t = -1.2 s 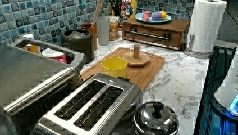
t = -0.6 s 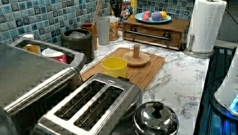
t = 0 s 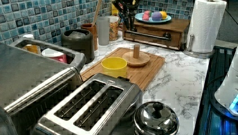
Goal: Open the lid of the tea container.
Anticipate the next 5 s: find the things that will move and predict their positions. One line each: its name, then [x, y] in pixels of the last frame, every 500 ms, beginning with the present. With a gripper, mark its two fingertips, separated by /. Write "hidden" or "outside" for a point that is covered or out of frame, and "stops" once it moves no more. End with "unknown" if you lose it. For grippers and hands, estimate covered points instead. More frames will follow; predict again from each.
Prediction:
round wooden lid with peg handle: [136, 57] [136, 57] [136, 57] [136, 57] [136, 57] [136, 57] [136, 57] [136, 57] [133, 56] [133, 55] [131, 49]
black robot gripper: [128, 30]/[132, 30] [128, 34]/[144, 32] [128, 37]/[145, 35] [128, 43]/[146, 41] [129, 49]/[145, 47] [129, 53]/[145, 51] [131, 55]/[143, 53] [133, 57]/[141, 56] [131, 56]/[138, 54] [131, 55]/[138, 54] [128, 49]/[136, 47]

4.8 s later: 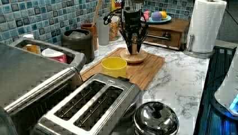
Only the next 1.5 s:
round wooden lid with peg handle: [133, 54] [128, 40] [130, 33] [128, 28]
black robot gripper: [131, 54]/[138, 53] [125, 40]/[133, 39] [127, 32]/[135, 31] [125, 26]/[134, 25]

